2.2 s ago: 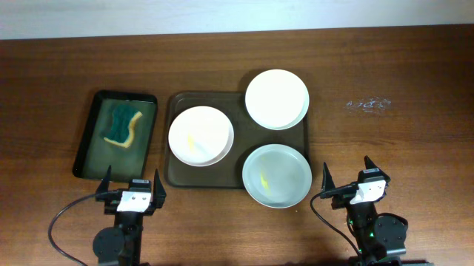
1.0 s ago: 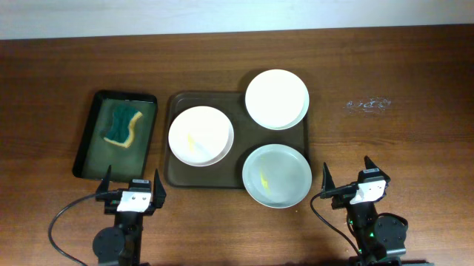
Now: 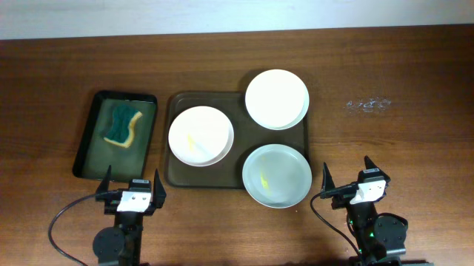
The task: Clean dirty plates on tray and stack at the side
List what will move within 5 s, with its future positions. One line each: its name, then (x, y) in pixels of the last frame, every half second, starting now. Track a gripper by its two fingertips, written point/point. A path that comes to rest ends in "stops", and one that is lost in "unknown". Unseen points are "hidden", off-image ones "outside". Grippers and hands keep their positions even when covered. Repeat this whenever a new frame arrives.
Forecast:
green and yellow sponge: (123, 126) (123, 126) (123, 126) (123, 126) hidden hidden (123, 126) (123, 126) (123, 126) (123, 126) (129, 104)
robot's left gripper: (112, 167)/(154, 170) (112, 167)/(154, 170) (113, 167)/(155, 170) (116, 155)/(160, 162) (119, 90)/(161, 104) (123, 98)/(162, 108) (98, 83)/(139, 81) (87, 86)/(128, 86) (97, 96)/(124, 98) (118, 129)/(135, 130) (125, 113)/(125, 113)
robot's right gripper: (325, 164)/(364, 157) (325, 164)/(364, 157) (326, 163)/(364, 157) (335, 159)/(378, 152) (341, 144)/(387, 135) (289, 111)/(307, 108) (237, 117)/(251, 118) (229, 130)/(238, 130) (231, 132)/(231, 132) stops

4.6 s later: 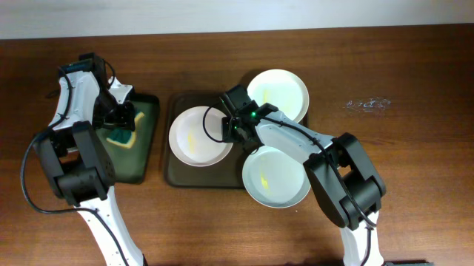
green and yellow sponge: (124, 127) (130, 98) (191, 125) (189, 134) (195, 130) (207, 123) (194, 115) (158, 95) (136, 95) (114, 96) (112, 96)
pale pink plate: (201, 136) (201, 136) (204, 137) (204, 138) (206, 134) (207, 130) (207, 133) (208, 132) (210, 129) (212, 126) (305, 115)
robot's left gripper: (119, 129)/(134, 130) (132, 101)/(132, 101) (192, 125)/(192, 125) (207, 141)/(207, 141) (202, 137)/(202, 137) (194, 130)/(194, 130) (201, 118)/(201, 118) (125, 89)/(125, 89) (106, 93)/(106, 93) (106, 94)/(106, 94) (111, 93)/(111, 93)
robot's right gripper: (232, 133)/(232, 133) (232, 134)/(232, 134) (235, 136)/(235, 136) (236, 136)/(236, 136) (237, 136)/(237, 136) (237, 135)/(237, 135) (237, 135)/(237, 135) (241, 134)/(241, 134) (229, 102)/(229, 102) (227, 109)/(228, 109) (370, 96)/(370, 96)

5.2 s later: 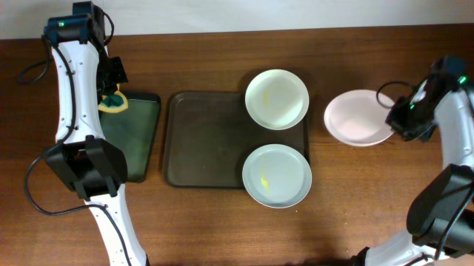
green and yellow sponge: (113, 96) (113, 96) (113, 96) (114, 96) (122, 94) (134, 97) (166, 117) (197, 138) (215, 128) (204, 143) (215, 136)
pale pink plate: (360, 117) (350, 132) stops
light blue plate: (277, 176) (277, 176) (277, 176) (271, 173) (240, 156) (216, 143) (216, 144) (216, 145) (216, 146) (215, 152) (216, 140)
robot's left gripper: (112, 93)/(112, 93) (112, 93)/(112, 93) (112, 93)/(112, 93) (112, 93)/(112, 93) (112, 93)/(112, 93) (132, 88)/(132, 88) (173, 102)/(173, 102) (196, 128)/(196, 128) (221, 142)/(221, 142) (202, 141)/(202, 141) (215, 138)/(215, 138)
robot's right gripper: (392, 129)/(392, 129) (370, 141)/(385, 150) (302, 172)/(316, 173) (307, 176)/(313, 176) (266, 153)/(266, 153) (241, 145)/(253, 148) (246, 144)/(246, 144) stops

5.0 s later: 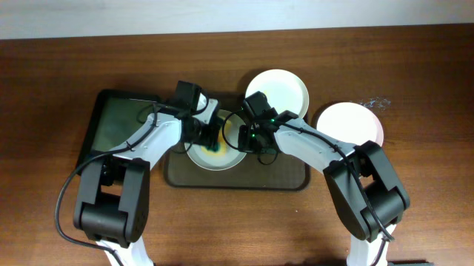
green and yellow sponge: (215, 136) (207, 137) (197, 122) (148, 119) (138, 119) stops
light blue plate: (216, 140) (216, 148) (211, 146) (223, 144) (225, 117) (255, 112) (322, 123) (353, 131) stops
cream white plate: (277, 99) (277, 99) (277, 99) (277, 99) (277, 99) (277, 99) (277, 99) (277, 99) (277, 99) (277, 99) (243, 126)
robot's left gripper: (215, 138)/(215, 138) (209, 139)/(209, 139) (187, 119)/(187, 119) (132, 115)/(132, 115) stops
robot's right gripper: (247, 146)/(247, 146) (247, 146)/(247, 146) (244, 146)/(244, 146) (255, 137)/(255, 137) (241, 112)/(241, 112) (262, 121)/(262, 121) (389, 129)/(389, 129) (372, 145)/(382, 154) (321, 115)/(340, 122) (291, 121)/(304, 127) (256, 150)/(266, 152)

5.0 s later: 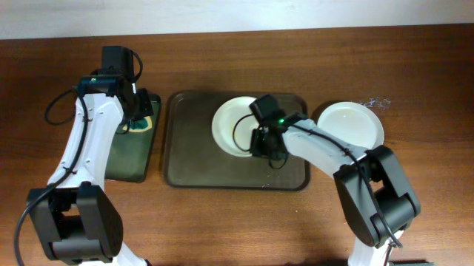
green and yellow sponge: (138, 119) (140, 118) (165, 110) (200, 123) (222, 132) (220, 122) (231, 125) (231, 129) (231, 130) (239, 124) (227, 120)
cream white plate: (243, 126) (239, 133) (234, 133) (230, 135) (229, 137) (229, 138) (229, 134) (231, 133) (232, 134) (232, 137) (229, 139)
robot's left gripper: (134, 114)/(134, 114) (135, 114)/(135, 114) (157, 107)/(157, 107) (211, 118)/(211, 118) (222, 141)/(222, 141) (216, 117)/(216, 117) (241, 137)/(241, 137) (204, 134)/(204, 134) (229, 110)/(229, 110) (238, 124)/(238, 124) (224, 107)/(224, 107)
robot's right gripper: (256, 150)/(266, 152) (267, 120)/(283, 116) (265, 134)/(265, 134) (255, 144)/(255, 144) (260, 143)/(260, 143) stops

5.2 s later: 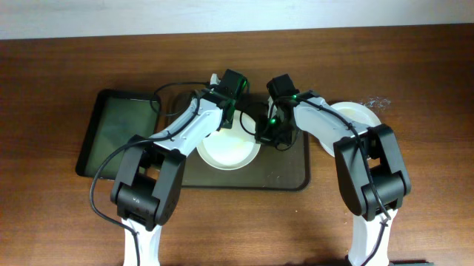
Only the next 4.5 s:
green and yellow sponge: (222, 118) (220, 119) (206, 100) (193, 92) stops
cream white plate: (228, 140) (228, 143) (229, 140) (248, 138) (262, 125) (261, 112) (265, 118) (258, 128) (288, 114) (346, 126)
robot's left gripper: (208, 115)/(208, 115) (228, 146)/(228, 146) (195, 90)/(195, 90) (193, 91)/(193, 91) (193, 90)/(193, 90) stops
robot's right gripper: (259, 142)/(259, 142) (259, 144)/(259, 144) (259, 144)/(259, 144) (285, 141)/(286, 141) (289, 124)/(289, 124) (281, 113)/(281, 113) (280, 127)/(280, 127) (287, 135)/(287, 135) (322, 114)/(322, 115) (389, 146)/(389, 146)

